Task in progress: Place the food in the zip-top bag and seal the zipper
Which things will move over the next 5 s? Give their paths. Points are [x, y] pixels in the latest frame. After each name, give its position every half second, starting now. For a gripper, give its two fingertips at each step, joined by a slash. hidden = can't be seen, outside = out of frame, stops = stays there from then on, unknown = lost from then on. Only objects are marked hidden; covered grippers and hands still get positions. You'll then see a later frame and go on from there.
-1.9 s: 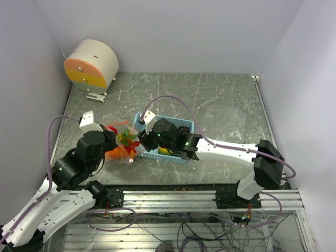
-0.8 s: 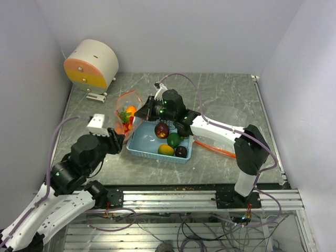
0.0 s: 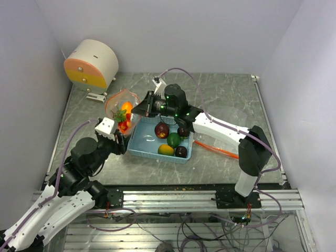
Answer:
zip-top bag of oranges and mixed fruit: [123, 112] [129, 113] [141, 115] [141, 129] [140, 149] [140, 151] [140, 152] [141, 154] [142, 155] [143, 157] [146, 155]
robot's left gripper: [119, 129]/[130, 134] [120, 129]/[126, 132] [127, 128]/[128, 128] [131, 128]/[131, 128] [136, 136]/[136, 136] [136, 139]/[137, 139] [137, 140]/[137, 140] [138, 143]/[138, 143] [139, 147]/[140, 147] [141, 147]/[141, 148] [140, 144]/[140, 144]
robot's right gripper: [132, 111]/[132, 111] [133, 109]/[133, 109] [146, 116]/[152, 114] [157, 129]/[161, 112] [143, 144]/[139, 125] [138, 145]/[134, 127] [139, 140]/[135, 121] [142, 142]/[135, 124] [146, 143]/[137, 126] [145, 144]/[138, 133] [145, 143]/[144, 142]

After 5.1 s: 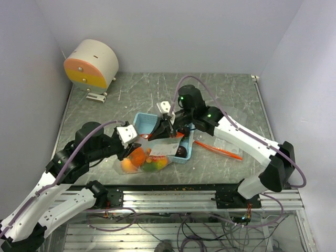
zip-top bag of oranges and mixed fruit: [148, 154] [150, 153] [152, 153] [153, 152] [151, 153] [151, 154] [151, 154] [147, 154] [137, 151] [124, 142] [110, 133]
robot's left gripper: [138, 139]/[141, 145] [136, 129]/[145, 149] [145, 134]/[147, 139] [146, 135]/[146, 135] [146, 136]/[146, 136] [146, 136]/[146, 136] [146, 136]/[146, 136] [145, 136]/[145, 136] [136, 136]/[136, 136] [116, 124]/[116, 124] [104, 117]/[104, 117]
robot's right gripper: [148, 140]/[148, 139] [152, 138]/[151, 137] [153, 141]/[153, 140] [156, 141]/[153, 130] [153, 131]/[150, 119] [146, 136]/[143, 126] [142, 137]/[140, 129] [141, 134]/[141, 132] [144, 134]/[143, 132] [160, 127]/[159, 125] [163, 124]/[165, 107]

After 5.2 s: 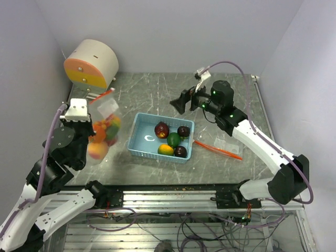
zip-top bag of oranges and mixed fruit: [103, 128] [106, 137] [114, 131] [114, 131] [111, 128] [111, 128] [111, 128] [111, 128] [111, 128] [111, 129] [112, 130]
clear zip-top bag with orange zipper: [223, 131] [223, 131] [223, 132] [223, 126] [208, 99] [199, 86] [197, 83] [194, 84] [189, 87] [156, 97] [133, 105]
robot's left gripper: [85, 109]/[85, 109] [79, 115]/[103, 112] [94, 113]/[116, 114] [105, 112]/[122, 114] [138, 110]/[152, 116] [158, 102]/[169, 109] [173, 103]/[183, 112] [176, 103]/[186, 111] [180, 105]/[180, 105] [130, 92]/[130, 92] [117, 118]/[117, 118]
robot's right gripper: [170, 102]/[185, 93] [199, 107]/[217, 111] [203, 123]/[218, 128] [214, 118]/[215, 119] [205, 88]/[205, 88] [198, 77]/[198, 77] [196, 76]/[196, 76] [192, 77]/[192, 77] [190, 81]/[190, 82] [171, 88]/[183, 89] [151, 113]/[166, 107]

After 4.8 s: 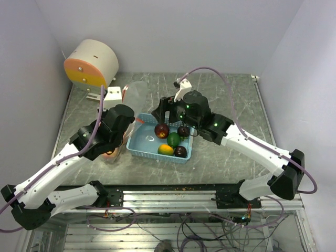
clear zip-top bag with orange zipper: [131, 104] [134, 104] [137, 104] [136, 108] [134, 112] [129, 120] [123, 128] [121, 127] stops
robot's left gripper: [113, 114]/[113, 114] [132, 119]/[132, 119] [135, 115]/[135, 115] [137, 117]/[137, 117] [135, 119]/[135, 119] [113, 123]/[113, 123] [121, 128]/[121, 128] [132, 128]/[132, 128] [129, 126]/[129, 126] [127, 127]/[127, 127] [126, 128]/[126, 128]
robot's right gripper: [152, 112]/[167, 108] [148, 126]/[162, 118] [140, 128]/[152, 119] [143, 120]/[148, 117] [134, 118]/[140, 115] [153, 111]/[159, 110] [135, 136]/[140, 132] [152, 128]/[165, 119] [159, 137]/[175, 132] [151, 133]/[168, 129] [154, 133]/[167, 130]

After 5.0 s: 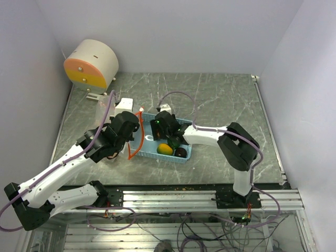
clear zip-top bag with orange zipper: [120, 127] [120, 127] [120, 120] [122, 118] [126, 125] [124, 124] [122, 124] [123, 124] [124, 125] [125, 125] [126, 127]
dark red apple: [160, 131] [154, 122] hidden hidden hidden hidden hidden hidden hidden hidden hidden
yellow-green mango: [165, 150] [165, 150] [165, 150] [165, 150] [165, 150] [166, 150] [167, 150] [166, 138] [158, 122] [139, 120] [131, 129]
robot's right gripper: [155, 133]/[168, 130] [148, 133]/[156, 122] [133, 141]/[139, 131] [124, 121]/[141, 109] [149, 130]/[164, 116] [156, 142]/[171, 136] [157, 150]/[170, 145] [158, 146]/[166, 142] [149, 120]/[155, 114] [132, 123]/[138, 118] [137, 125]/[152, 114]

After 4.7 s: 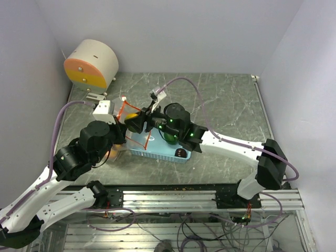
clear zip-top bag with orange zipper: [125, 125] [126, 128] [126, 129] [126, 129] [125, 129] [126, 129] [125, 130] stops
yellow-green mango: [133, 119] [130, 134] [129, 141] [129, 141] [129, 141] [129, 141] [129, 142] [127, 144] [124, 141] stops
green avocado: [170, 137] [170, 137] [170, 137] [170, 137] [169, 135] [154, 130] [135, 123] [136, 132] [135, 136] stops
robot's left gripper: [127, 125]/[127, 125] [127, 125]/[127, 125] [126, 126]/[126, 126] [126, 126]/[126, 126] [127, 126]/[127, 126] [127, 126]/[127, 126] [126, 126]/[126, 126] [125, 126]/[125, 126] [121, 128]/[121, 128] stops
robot's right gripper: [127, 120]/[134, 114] [149, 120]/[166, 111] [162, 136]/[178, 133] [161, 138]/[176, 135] [165, 134]/[176, 131] [144, 143]/[149, 131] [124, 128]/[137, 115] [143, 127]/[157, 112] [165, 130]/[179, 126] [172, 133]/[186, 130] [175, 130]/[186, 128]

